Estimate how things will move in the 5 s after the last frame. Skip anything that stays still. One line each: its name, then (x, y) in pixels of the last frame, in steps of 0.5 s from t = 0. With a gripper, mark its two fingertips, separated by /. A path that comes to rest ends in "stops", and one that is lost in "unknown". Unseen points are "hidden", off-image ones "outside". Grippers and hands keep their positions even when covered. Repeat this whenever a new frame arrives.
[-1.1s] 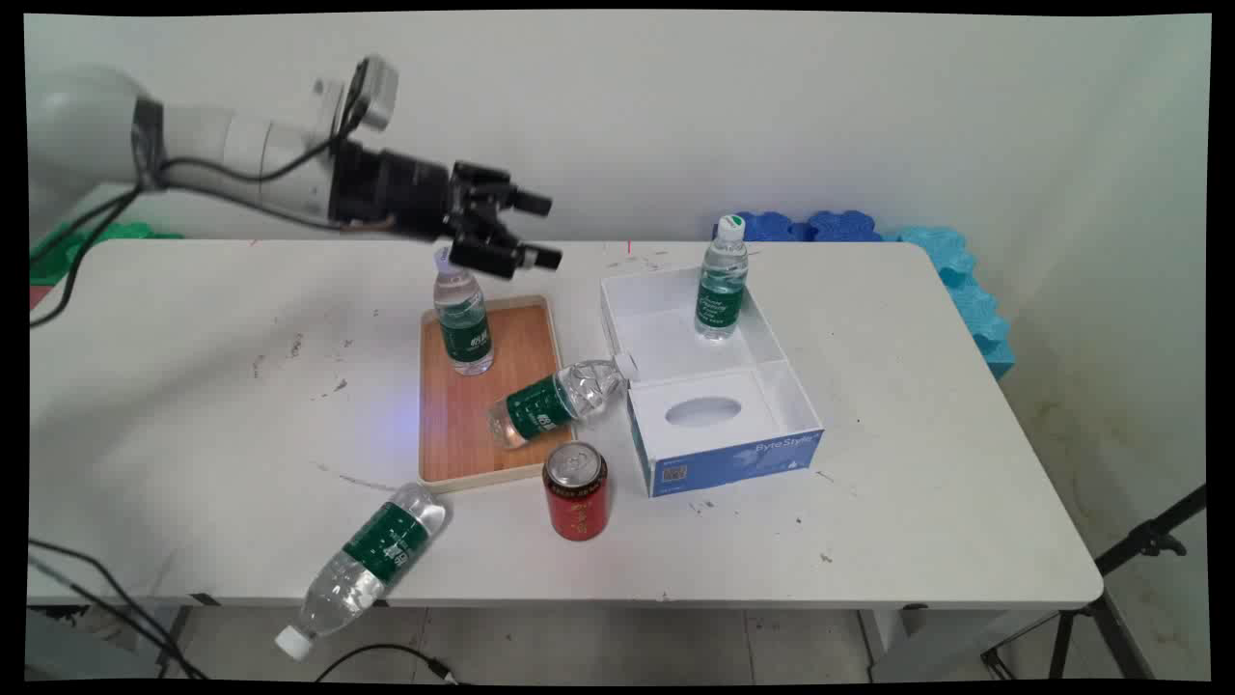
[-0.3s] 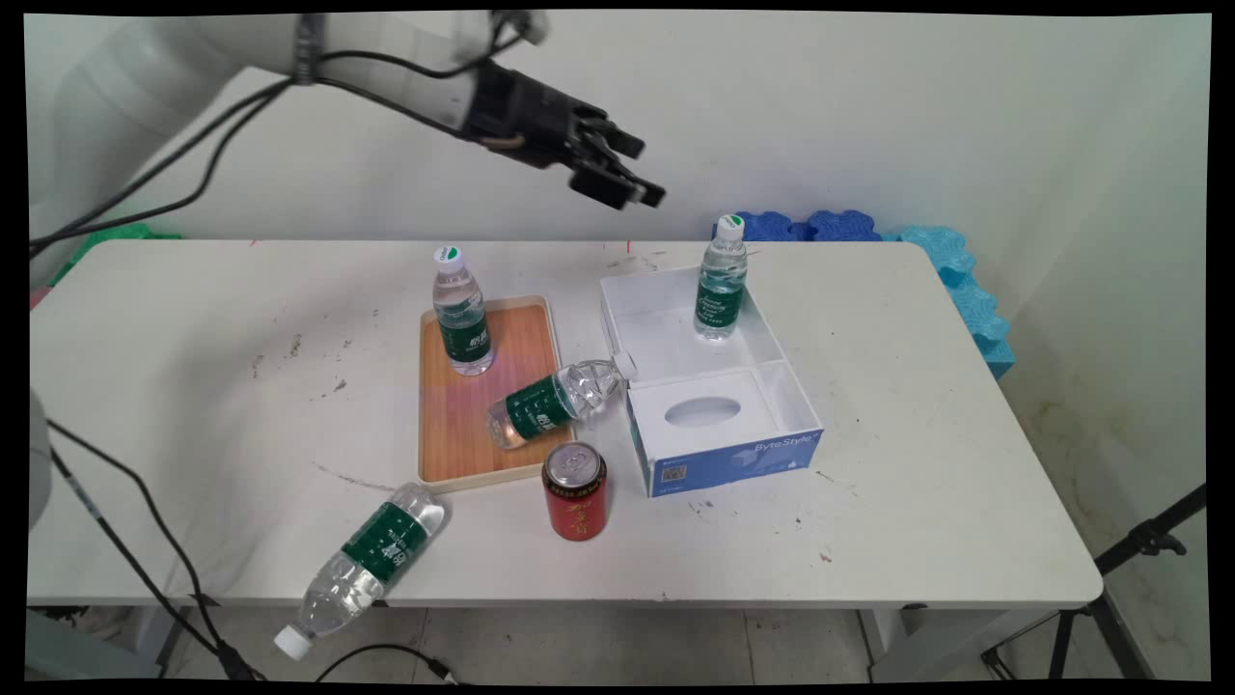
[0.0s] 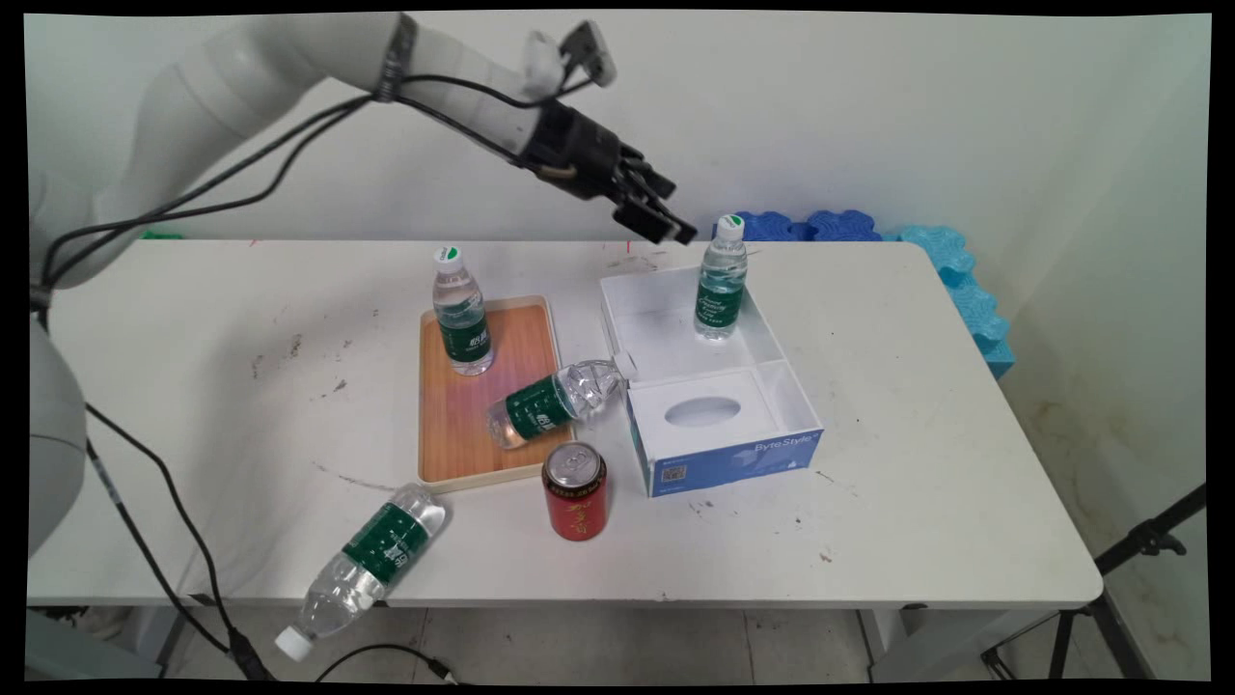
water bottle with green label: (722, 284) (722, 284) (722, 284) (724, 274) (716, 250) (666, 224) (587, 234) (539, 263) (524, 288) (522, 305) (524, 314)
black robot gripper: (693, 237)/(673, 191) (717, 259)/(698, 213) (739, 266)/(722, 230) (741, 247)/(728, 219) (732, 216)/(720, 192) (676, 187)/(663, 160) (591, 196)/(580, 168) (538, 228)/(528, 201) (522, 257)/(512, 230) (520, 275)/(510, 249) (523, 286)/(513, 259)

